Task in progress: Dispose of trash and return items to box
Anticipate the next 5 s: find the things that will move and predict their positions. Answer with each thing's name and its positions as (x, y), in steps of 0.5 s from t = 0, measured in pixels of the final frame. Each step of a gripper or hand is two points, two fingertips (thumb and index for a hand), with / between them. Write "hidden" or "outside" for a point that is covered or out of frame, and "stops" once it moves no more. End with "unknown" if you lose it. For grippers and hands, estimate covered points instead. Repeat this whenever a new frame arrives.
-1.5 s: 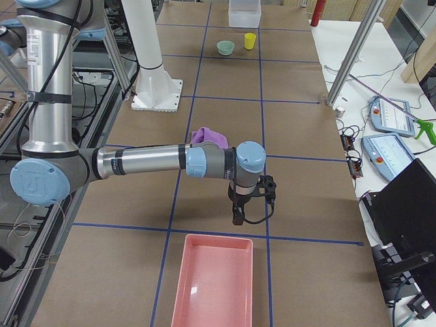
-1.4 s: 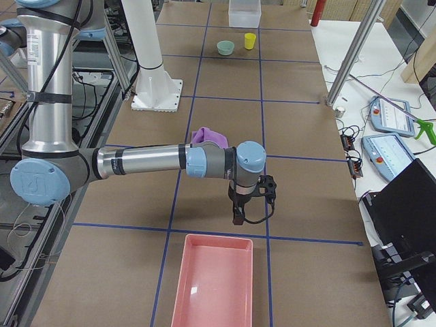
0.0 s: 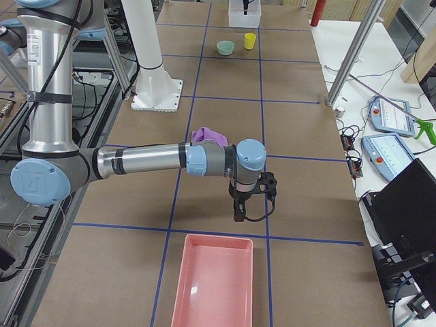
yellow cup: (250, 41) (250, 41) (250, 41) (250, 41) (250, 41) (251, 37) (255, 22) (255, 10) (254, 2) (252, 7) (250, 12)
robot's left gripper: outside/(248, 4) (249, 15)/(249, 22) (251, 23)/(251, 31) (254, 27)/(254, 35) (255, 28)/(255, 36) (254, 32)/(255, 34) (258, 18)/(258, 18) outside outside outside outside

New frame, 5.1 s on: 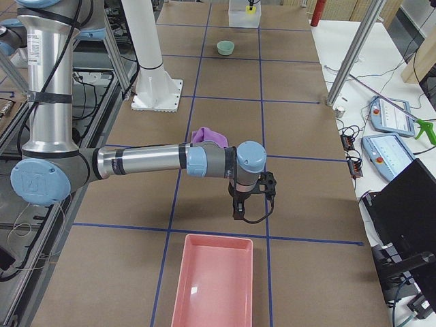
mint green bowl: (225, 48) (225, 48) (225, 48) (225, 48) (226, 48) (226, 48) (228, 44) (236, 26) (242, 12) hidden hidden
human hand: outside outside outside (26, 246)/(22, 253) (46, 198)/(41, 204) (43, 164)/(39, 170) (40, 137)/(37, 143) outside outside outside outside
robot's left gripper: outside outside outside/(256, 2) (242, 16)/(241, 22) (233, 27)/(232, 33) (231, 33)/(230, 36) (229, 32)/(229, 33) (237, 13)/(237, 13) outside outside outside
robot's right gripper: (235, 193)/(236, 216) (235, 193)/(236, 216) (235, 193)/(236, 216) (239, 186)/(240, 209) (243, 170)/(242, 190) (242, 158)/(239, 177) (238, 150)/(236, 168) (235, 146)/(232, 163) (232, 141)/(230, 158) stops

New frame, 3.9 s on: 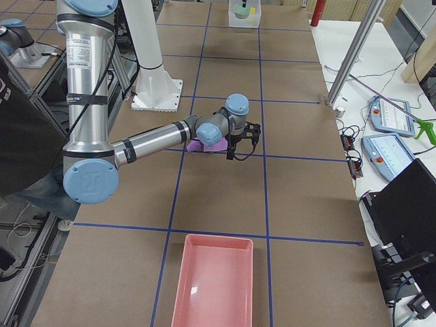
mint green bowl: (242, 12) hidden hidden hidden hidden (241, 1) (242, 4) (242, 7) stops
robot's right gripper: (233, 142)/(230, 159) (232, 141)/(229, 158) (232, 141)/(229, 157) (231, 141)/(229, 157) (231, 141)/(228, 158) (230, 141)/(228, 158) (230, 142)/(227, 158) (227, 142)/(225, 158) (221, 137)/(218, 152) (214, 128)/(210, 142) (209, 127)/(205, 139)

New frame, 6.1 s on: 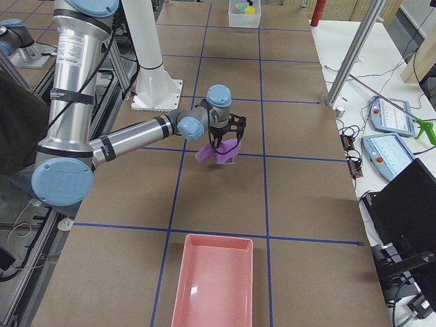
purple cloth: (219, 151) (220, 200) (221, 247) (216, 272) (212, 294) stops
robot's left gripper: outside (248, 5)/(251, 8) (248, 13)/(251, 17) (249, 15)/(252, 19) (249, 15)/(252, 19) (248, 12)/(250, 17) (250, 6)/(249, 12) outside/(249, 7) stops
robot's right gripper: (219, 145)/(218, 146) (225, 183)/(224, 184) (224, 242)/(225, 243) (208, 274)/(208, 276) (211, 276)/(211, 291) (236, 232)/(235, 260) (245, 178)/(245, 200) (240, 162)/(241, 182) stops

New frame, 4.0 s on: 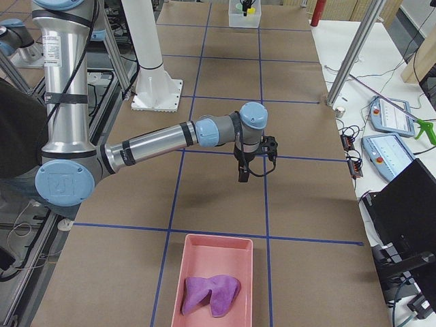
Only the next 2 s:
robot's right gripper: (240, 161)/(241, 181) (239, 162)/(241, 181) (239, 164)/(242, 183) (238, 168)/(240, 187) (237, 173)/(239, 194)

